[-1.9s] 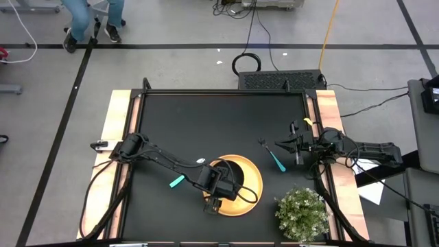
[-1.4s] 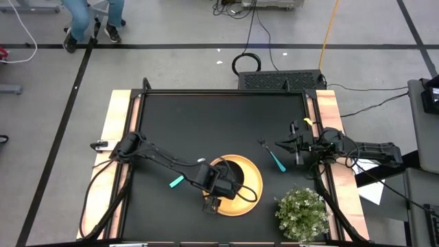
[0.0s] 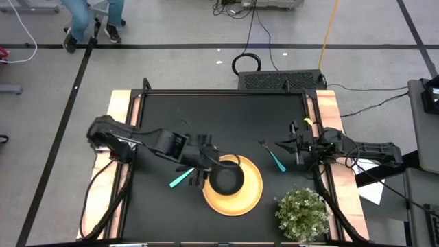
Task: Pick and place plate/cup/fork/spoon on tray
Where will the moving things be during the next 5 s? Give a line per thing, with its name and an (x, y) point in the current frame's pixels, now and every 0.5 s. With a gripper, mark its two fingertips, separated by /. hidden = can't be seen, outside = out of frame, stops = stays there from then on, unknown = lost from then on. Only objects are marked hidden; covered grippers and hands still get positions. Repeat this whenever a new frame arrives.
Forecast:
left gripper: (210, 155)/(206, 172) (204, 142)/(202, 159) (200, 134)/(199, 151) (196, 130)/(196, 146) (189, 129)/(188, 144) (184, 131)/(182, 145) (182, 134)/(180, 148) (179, 131)/(178, 144) (178, 137)/(177, 150) stops

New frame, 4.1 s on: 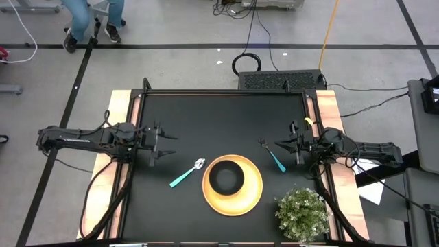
right gripper: (274, 142)/(274, 144) (274, 142)/(274, 144) (274, 142)/(274, 144) (274, 142)/(274, 144) (274, 142)/(274, 144) (274, 142)/(274, 144) (275, 140)/(275, 142) (273, 136)/(273, 139) (271, 134)/(271, 136) (272, 132)/(272, 134) (273, 130)/(273, 132)

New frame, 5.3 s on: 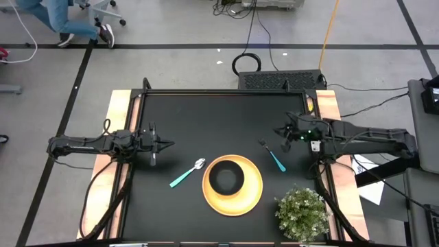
right gripper: (273, 129)/(273, 131) (277, 126)/(277, 129) (270, 132)/(270, 134) (268, 131)/(267, 134) (267, 132)/(267, 135) (266, 131)/(266, 135) (268, 132)/(266, 137) (268, 132)/(266, 139) (270, 132)/(264, 143) (270, 135)/(263, 146) (270, 137)/(263, 148)

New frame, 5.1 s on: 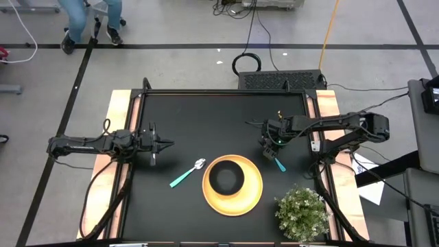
right gripper: (270, 138)/(263, 149) (271, 139)/(264, 150) (272, 141)/(265, 151) (272, 142)/(265, 152) (272, 143)/(266, 153) (271, 145)/(267, 152) stops

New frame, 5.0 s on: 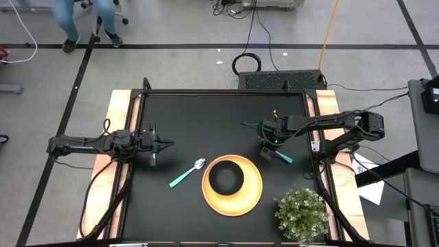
fork with blue handle: (275, 152) (272, 145) (272, 145) (273, 145) (270, 149) (267, 153) (264, 156) (259, 159) (254, 166) (250, 174) (252, 180)
right gripper: (268, 146)/(267, 148) (265, 140)/(263, 142) (265, 139)/(263, 141) (266, 139)/(265, 141) (263, 143)/(262, 145) (261, 148)/(259, 150) (258, 151)/(256, 153) (255, 153)/(253, 155) (251, 159)/(249, 161) (248, 167)/(246, 168) (252, 172)/(249, 173)

